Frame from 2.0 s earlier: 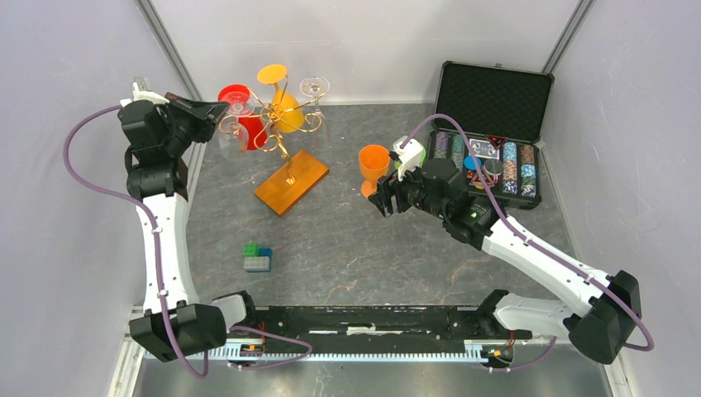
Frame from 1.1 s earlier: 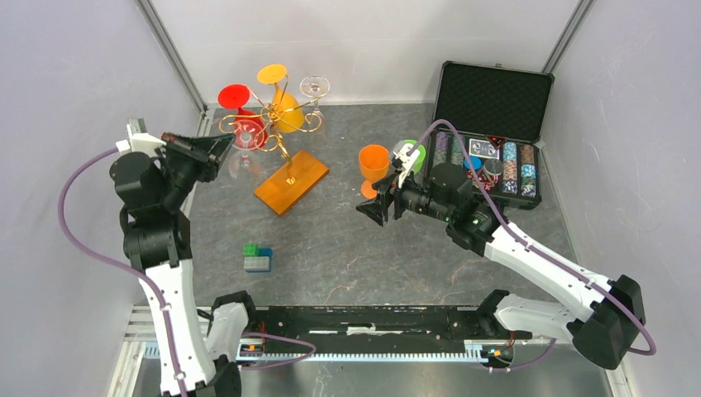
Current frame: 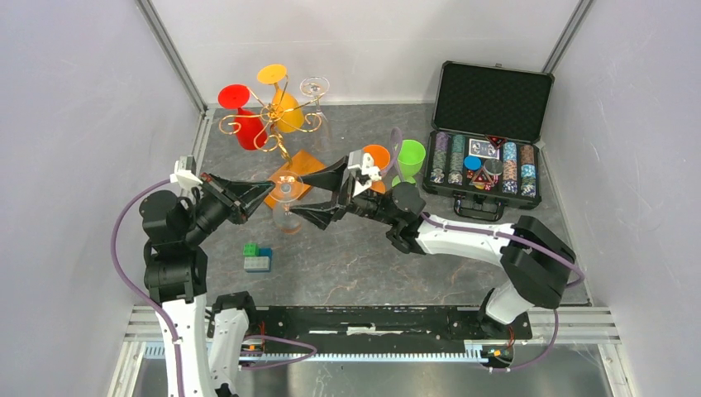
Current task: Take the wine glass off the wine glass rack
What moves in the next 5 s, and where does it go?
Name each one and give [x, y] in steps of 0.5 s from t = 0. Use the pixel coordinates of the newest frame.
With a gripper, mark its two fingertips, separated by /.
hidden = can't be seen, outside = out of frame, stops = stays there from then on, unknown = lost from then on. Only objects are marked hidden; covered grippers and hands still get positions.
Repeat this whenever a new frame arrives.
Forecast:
clear wine glass: [288, 203] [296, 196] [311, 188] [373, 180] [388, 180] [395, 177] [399, 176] [401, 176] [400, 177] [398, 175] [396, 172]
robot's left gripper: [273, 181]/[273, 181] [276, 180]/[276, 180] [276, 185]/[275, 169] [311, 189]/[316, 173] [347, 188]/[354, 176] [366, 184]/[368, 177] [368, 180]/[368, 175] [373, 175]/[372, 170] stops
robot's right gripper: [291, 205]/[298, 178] [280, 199]/[281, 192] [298, 191]/[298, 191] [383, 149]/[383, 149] [406, 151]/[406, 151] [411, 153]/[411, 153] [415, 154]/[415, 154] [415, 158]/[415, 158] stops

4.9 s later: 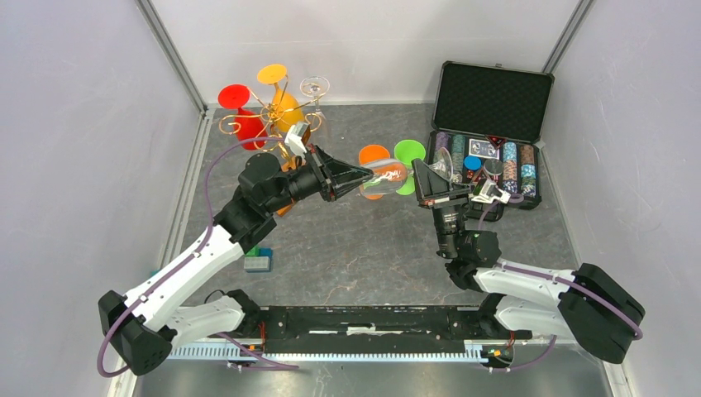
clear wine glass: [398, 174] [393, 166] [376, 167] [344, 192] [354, 197] [363, 198] [371, 200] stops
robot's left gripper: [372, 172]/[372, 172] [371, 161]/[371, 161] [361, 163]/[361, 163] [339, 192]/[339, 192] [363, 192]/[363, 192] [380, 199]/[380, 199] [377, 192]/[390, 196] [365, 151]/[398, 161] [241, 101]/[272, 87] [203, 119]/[223, 96] [226, 109]/[231, 98]
robot's right gripper: [414, 160]/[414, 160] [405, 167]/[403, 167] [411, 182]/[407, 180] [424, 193]/[433, 192] [439, 193]/[454, 196] [447, 195]/[462, 199] [447, 194]/[463, 198] [445, 194]/[461, 198] stops

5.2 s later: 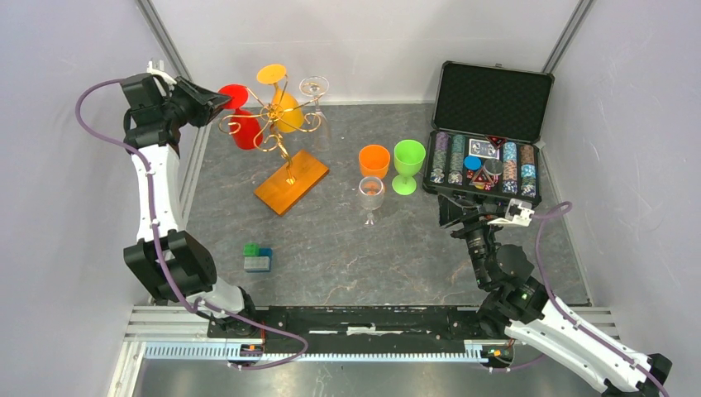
red wine glass: [242, 120] [239, 120] [229, 112] [236, 105] [244, 105] [231, 118] [205, 109] [233, 98] [293, 96] [346, 96] [343, 111]
robot's left gripper: [227, 102]/[229, 99] [228, 99]/[228, 98] [226, 90]/[226, 90] [225, 80]/[225, 80] [236, 85]/[236, 85] [229, 98]/[229, 98] [201, 99]/[201, 99] [228, 70]/[228, 70] [323, 87]/[323, 87] [309, 82]/[309, 82] [297, 92]/[297, 92]
robot's right gripper: [440, 194]/[457, 198] [440, 194]/[457, 198] [440, 194]/[457, 198] [440, 194]/[457, 198] [439, 194]/[457, 198] [439, 194]/[457, 198] [431, 196]/[454, 198] [410, 198]/[435, 195] [393, 181]/[414, 168] [413, 171]/[418, 147] [396, 164]/[386, 137]

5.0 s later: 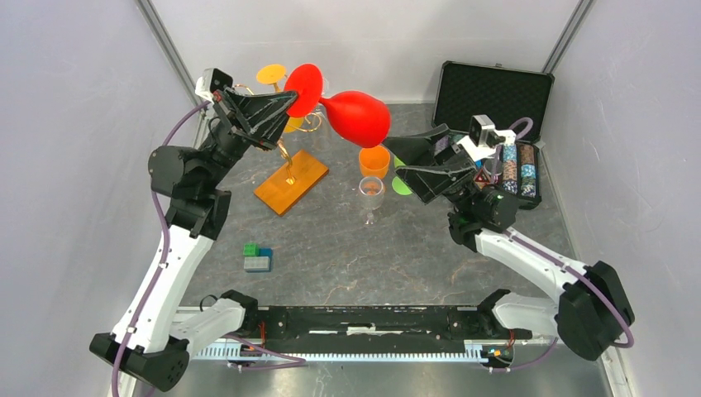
red wine glass: [343, 111] [342, 114] [350, 115] [391, 113] [433, 133] [435, 176] [421, 201] [417, 204] [418, 198] [417, 194] [413, 196]
robot's left gripper: [298, 91]/[298, 91] [290, 97]/[290, 97] [294, 100]/[290, 98] [306, 118]/[279, 99] [273, 119]/[284, 112] [266, 130]/[289, 124] [267, 134]/[293, 130] [265, 137]/[293, 133] [263, 137]/[291, 132] [261, 138]/[289, 134] [260, 132]/[288, 126]
robot's right gripper: [397, 164]/[386, 137] [384, 157]/[372, 135] [367, 142]/[367, 142] [405, 130]/[405, 130] [443, 159]/[443, 159] [441, 201]/[441, 201] [427, 218]/[427, 218] [418, 215]/[423, 210] [411, 195]/[412, 195] [405, 193]/[405, 193] [397, 196]/[407, 187]

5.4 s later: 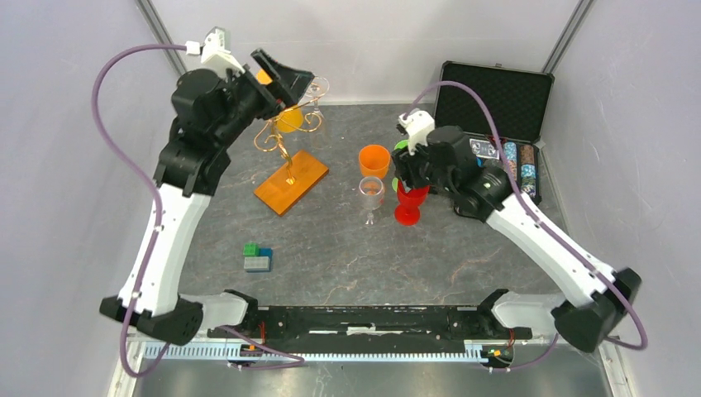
robot's left gripper: [285, 88]/[310, 75] [298, 84]/[318, 69] [300, 88]/[316, 77] [302, 88]/[309, 82] [305, 87]/[307, 85] [304, 89]/[306, 86] [300, 89]/[304, 85] [298, 95]/[303, 90] [301, 91]/[303, 89] [310, 87]/[310, 87] [310, 87]/[311, 86]
robot's right gripper: [398, 171]/[416, 160] [405, 181]/[423, 172] [404, 180]/[423, 170] [405, 181]/[422, 172] [404, 182]/[421, 174] [404, 183]/[421, 175] [404, 184]/[421, 175] [404, 185]/[421, 176] stops

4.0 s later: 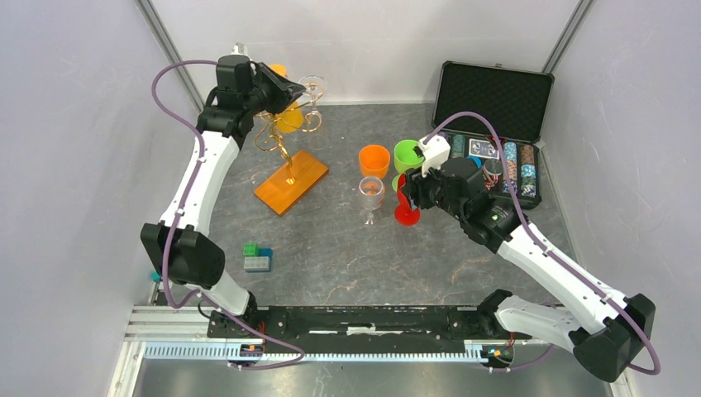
clear wine glass: [312, 107] [314, 106] [317, 105] [318, 103] [316, 102] [314, 101] [314, 99] [315, 94] [316, 89] [334, 92] [352, 121]
robot's left gripper: [302, 91]/[303, 89] [310, 87]/[310, 87] [311, 87]/[311, 86] [314, 85]/[315, 81] [311, 85]/[311, 85] [310, 84]/[310, 84] [307, 84]/[307, 84] [287, 76]/[287, 76] [299, 64]/[299, 64] [323, 60]/[323, 60] [335, 90]/[335, 90]

